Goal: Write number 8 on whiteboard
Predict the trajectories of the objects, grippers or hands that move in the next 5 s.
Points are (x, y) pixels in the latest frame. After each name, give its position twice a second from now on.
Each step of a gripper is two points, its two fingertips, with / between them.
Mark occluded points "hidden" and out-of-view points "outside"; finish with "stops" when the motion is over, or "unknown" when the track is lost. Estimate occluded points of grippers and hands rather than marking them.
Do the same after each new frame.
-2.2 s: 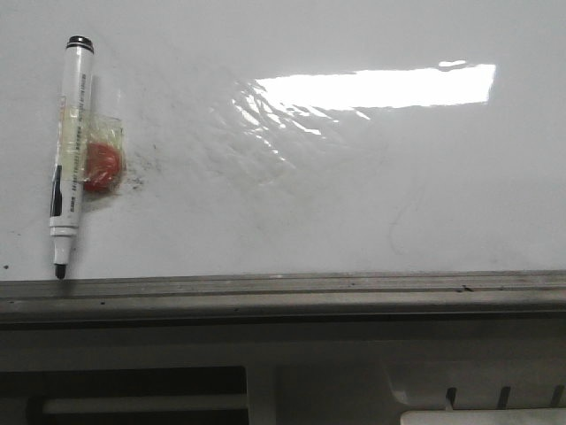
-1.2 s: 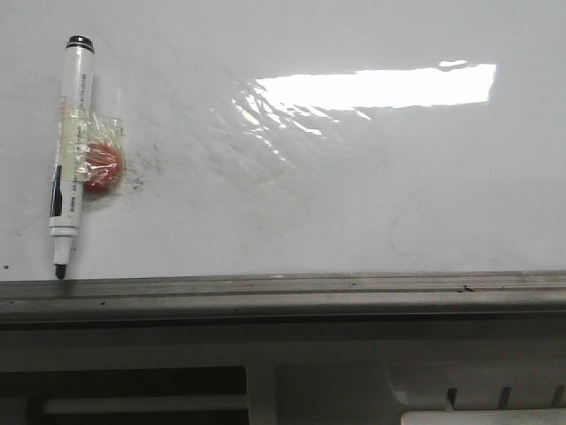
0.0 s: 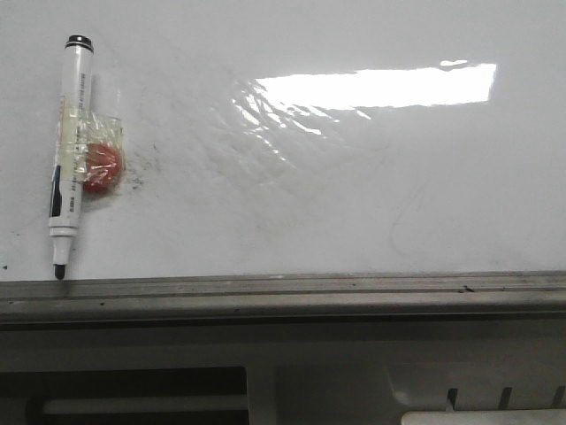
white marker with taped red magnet: (78, 155) (78, 155) (78, 155) (78, 155) (78, 155) (85, 156) (128, 142) (200, 97) (202, 113) (210, 129) (232, 119)
left gripper: outside outside outside outside (50, 161)/(30, 155) (108, 212)/(82, 198) (123, 209)/(102, 190) (173, 182)/(152, 152) (176, 191)/(155, 157) (143, 177)/(117, 134) outside
right gripper: outside outside outside outside outside outside outside (381, 96)/(420, 96) (230, 102)/(281, 97) (175, 117)/(229, 110) (199, 105)/(252, 97)

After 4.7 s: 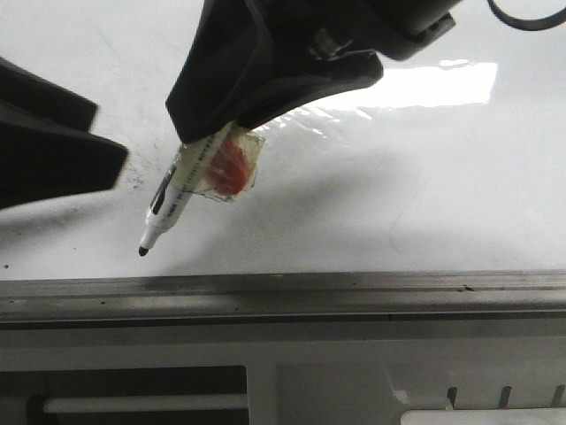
white marker with taped red magnet: (214, 135) (244, 108) (275, 82) (292, 33) (256, 0) (224, 49) (208, 88) (176, 100) (114, 113) (96, 116) (99, 115)
left gripper: (120, 166)/(92, 117) outside outside outside outside (139, 140)/(103, 97) (165, 156)/(130, 119) (177, 172)/(138, 127) (130, 165)/(76, 80) (116, 162)/(62, 59) (107, 107)/(48, 118)
right gripper: (179, 125)/(232, 118) (213, 92)/(265, 83) (248, 59)/(298, 49) (269, 39)/(318, 28) outside (182, 62)/(244, 48) (168, 65)/(235, 50) (158, 75)/(231, 62) (172, 96)/(249, 89) (178, 102)/(254, 95) (207, 64)/(258, 64)

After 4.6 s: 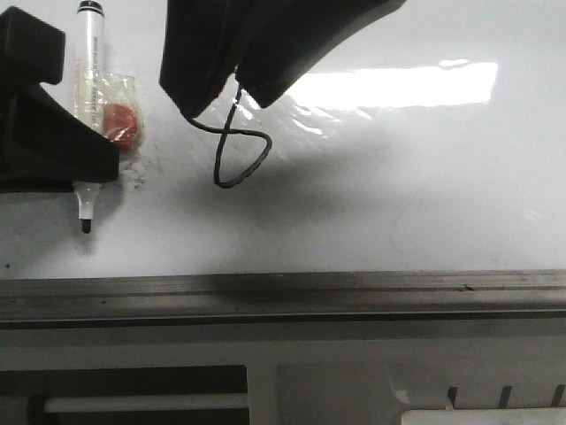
left gripper: (116, 162)/(62, 58) (105, 94)/(45, 133) outside outside outside outside outside outside outside outside outside
right gripper: (178, 103)/(255, 96) (214, 54)/(258, 56) outside outside outside outside outside outside outside outside outside

